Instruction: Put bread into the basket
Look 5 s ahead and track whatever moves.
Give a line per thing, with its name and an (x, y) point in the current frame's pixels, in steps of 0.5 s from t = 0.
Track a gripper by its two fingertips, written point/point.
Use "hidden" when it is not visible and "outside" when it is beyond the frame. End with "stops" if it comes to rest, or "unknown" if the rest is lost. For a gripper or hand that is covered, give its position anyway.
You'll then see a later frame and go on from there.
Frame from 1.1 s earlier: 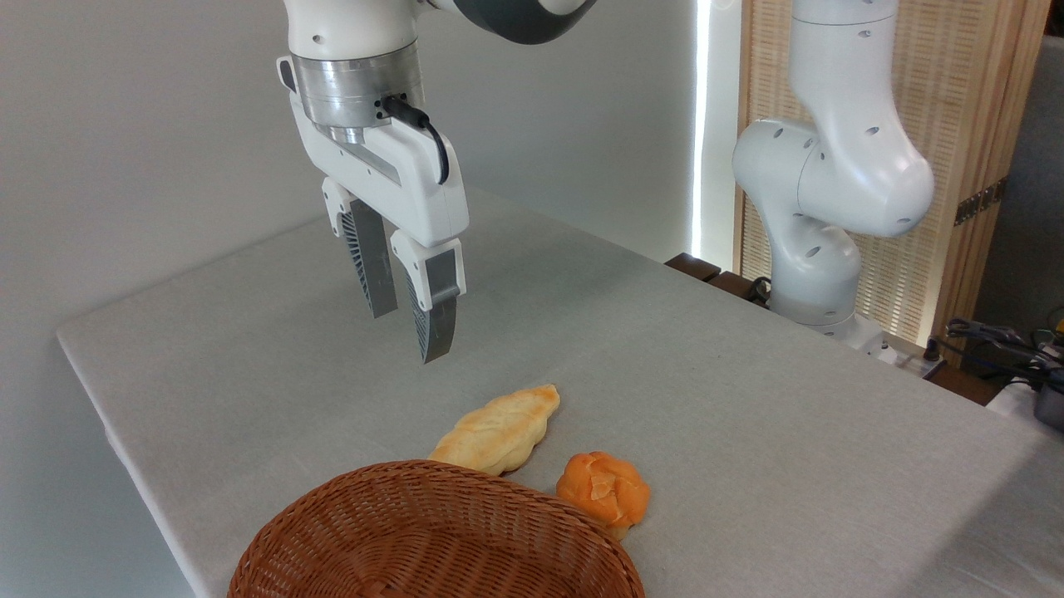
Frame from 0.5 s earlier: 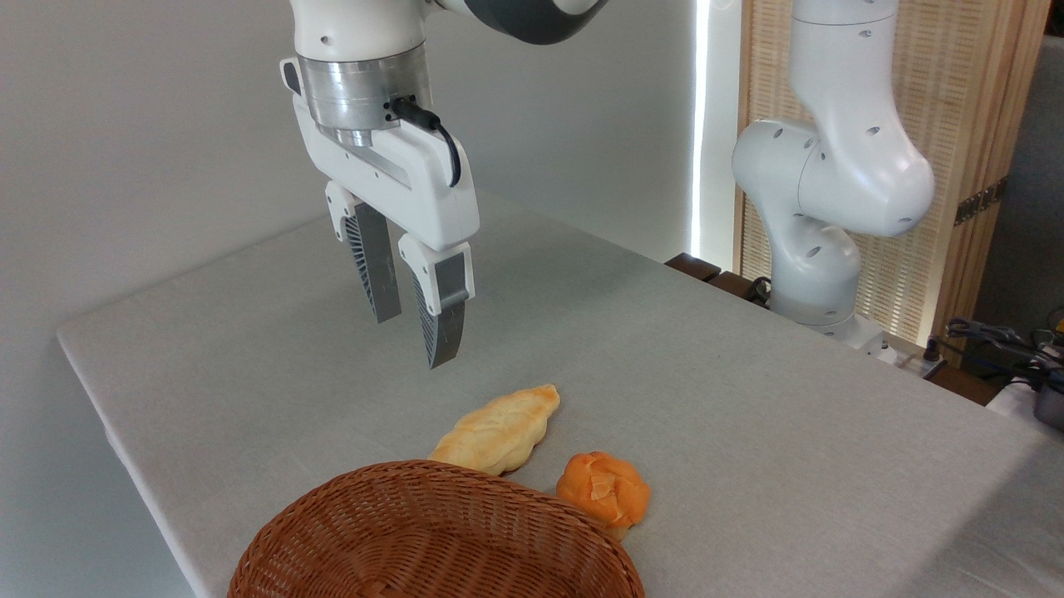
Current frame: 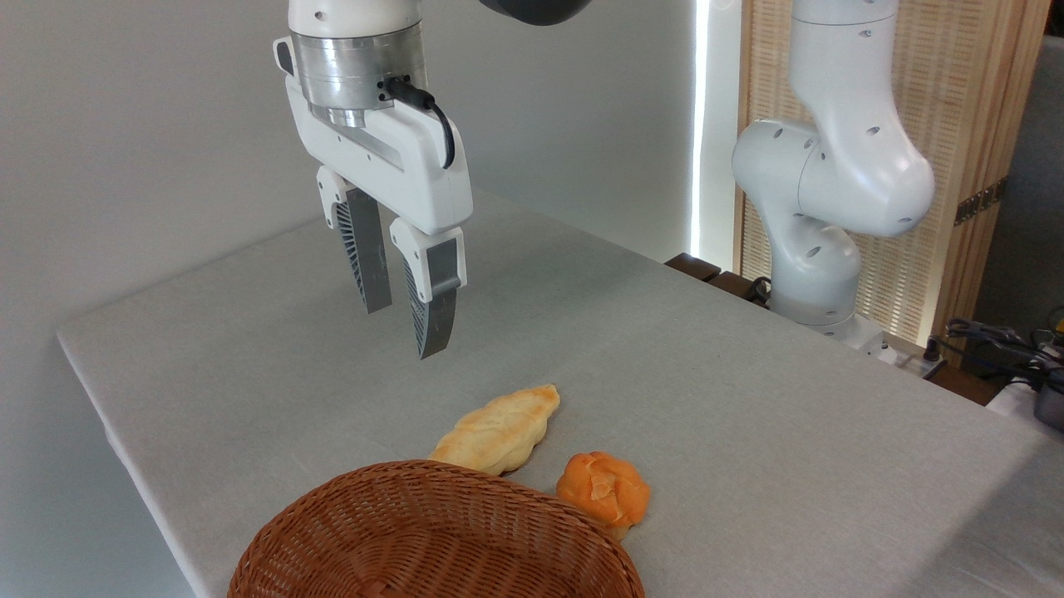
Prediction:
round orange bread roll: (604, 495) (604, 495) (604, 495) (604, 495) (604, 495) (604, 495) (593, 484) (583, 472) (558, 458) (470, 431) (404, 500)
robot gripper: (379, 309)/(432, 354) (380, 309)/(431, 355) (416, 327)/(470, 372) (460, 349)/(519, 392) (559, 421)/(622, 471) (565, 450)/(627, 502) (561, 450)/(612, 493) (557, 449)/(597, 485) (537, 442)/(568, 471) (452, 410)/(484, 436) (381, 457)/(431, 494)

